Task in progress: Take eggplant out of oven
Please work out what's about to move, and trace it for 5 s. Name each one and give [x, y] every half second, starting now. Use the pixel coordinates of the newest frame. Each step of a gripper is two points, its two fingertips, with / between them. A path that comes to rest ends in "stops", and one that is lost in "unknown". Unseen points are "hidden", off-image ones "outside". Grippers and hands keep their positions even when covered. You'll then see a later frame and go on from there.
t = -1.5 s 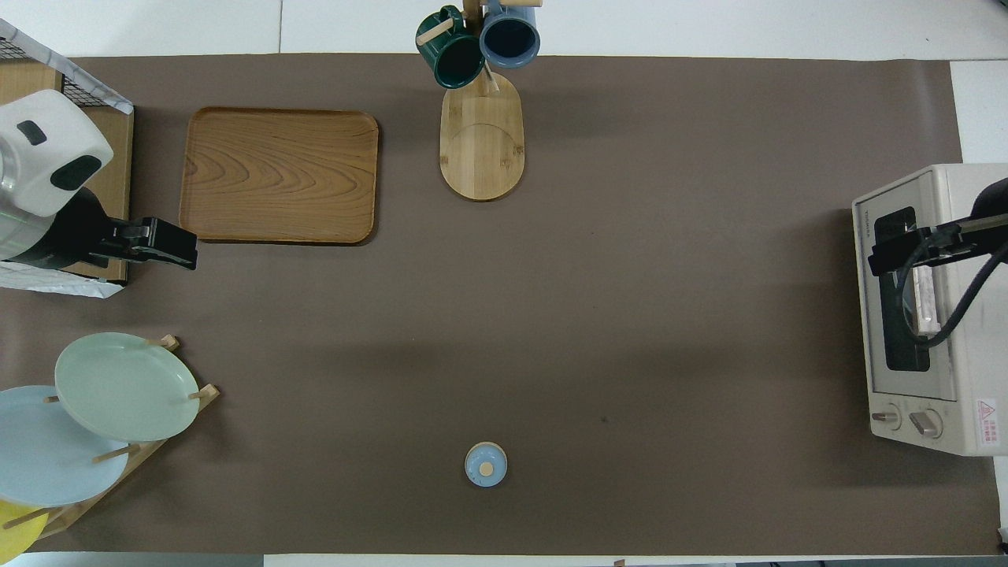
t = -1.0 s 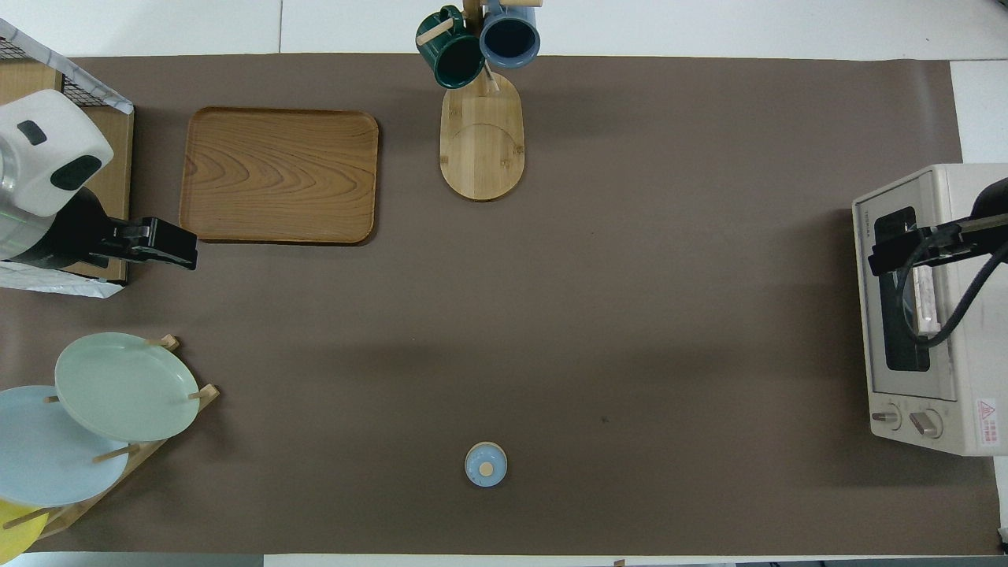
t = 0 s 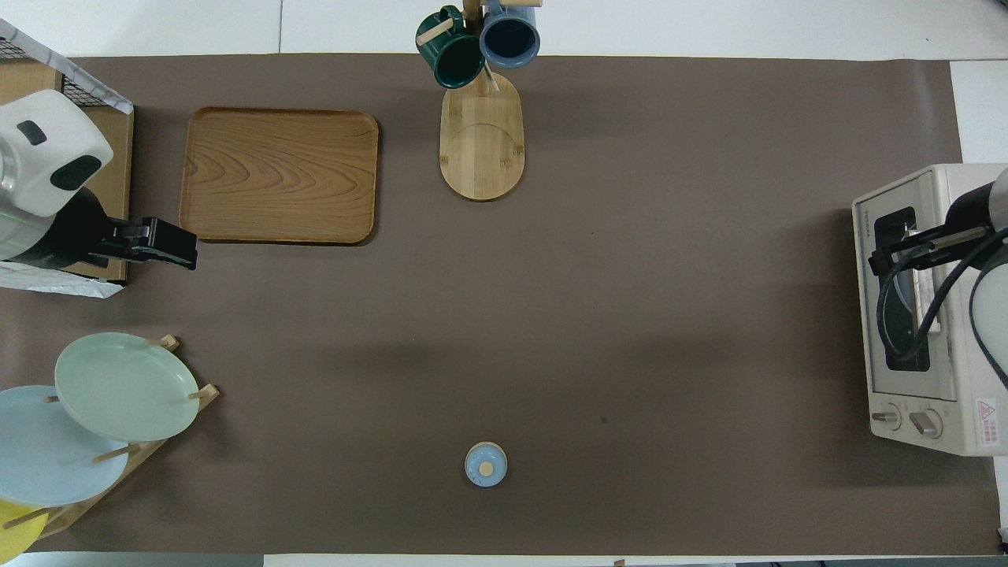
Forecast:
toaster oven door: [907, 288] [907, 288] [907, 288] [907, 288] [899, 288] [877, 288] [834, 293] [817, 296] stops
light blue plate: hidden hidden hidden hidden hidden [923, 269] [907, 271] [896, 271] [892, 272] stops
robot's right gripper: [905, 267]/[902, 267] [921, 274]/[920, 274] [931, 281]/[930, 281] [925, 284]/[925, 284] [921, 283]/[920, 283] [863, 278]/[862, 278] [777, 274]/[776, 274] [754, 274]/[753, 274] [737, 271]/[737, 271] [813, 270]/[790, 273] [828, 287]/[810, 291]

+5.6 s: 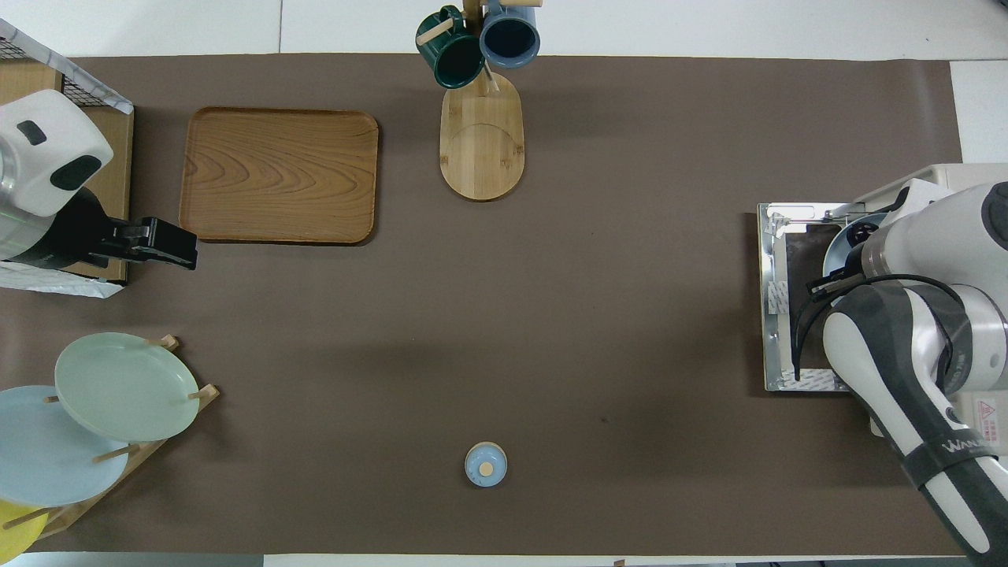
light blue plate: [884, 273] [882, 266] [840, 259] [654, 278] [544, 300] [512, 311] stops
dark purple eggplant: [882, 268] [879, 265] hidden [624, 268] [562, 284] [529, 296] hidden hidden [518, 302] stops
robot's left gripper: [186, 257]/[103, 256] [186, 257]/[103, 256] [186, 257]/[103, 256] [186, 257]/[103, 256] [186, 257]/[103, 256] [182, 256]/[99, 256] [176, 253]/[92, 257] [208, 241]/[126, 260] [377, 229]/[319, 269] [484, 232]/[440, 273] [530, 252]/[490, 291]
robot's right gripper: [838, 282]/[820, 288] [830, 287]/[820, 290] [772, 279]/[770, 280] [588, 303]/[587, 303] [483, 318]/[481, 318] [458, 324]/[455, 325] [496, 298]/[458, 313] [640, 262]/[638, 263] [718, 281]/[717, 281] [751, 287]/[751, 288] [752, 286]/[752, 287]

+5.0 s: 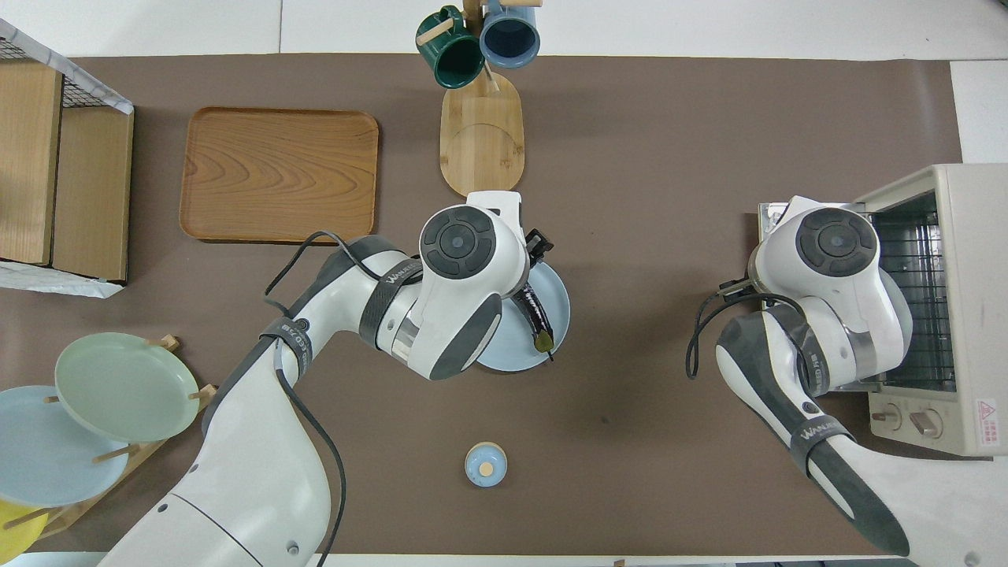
toaster oven door: [816, 296] [835, 292] [906, 288] stops
dark purple eggplant: [518, 302] [518, 302] [523, 296] [401, 240] [262, 200] [264, 176] stops
robot's left gripper: [532, 254]/[491, 293] [532, 274]/[496, 308] [519, 278]/[504, 292] [401, 208]/[381, 220] [250, 176]/[228, 180] [273, 161]/[253, 163] [283, 152]/[231, 158] [187, 146]/[111, 157] [140, 246]/[51, 259] [156, 257]/[71, 271] unknown
robot's right gripper: [753, 286]/[752, 287] [829, 269]/[829, 269] [927, 275]/[927, 275] [935, 247]/[932, 248] [925, 248]/[860, 264] [982, 256]/[898, 265] [986, 268]/[901, 276] stops

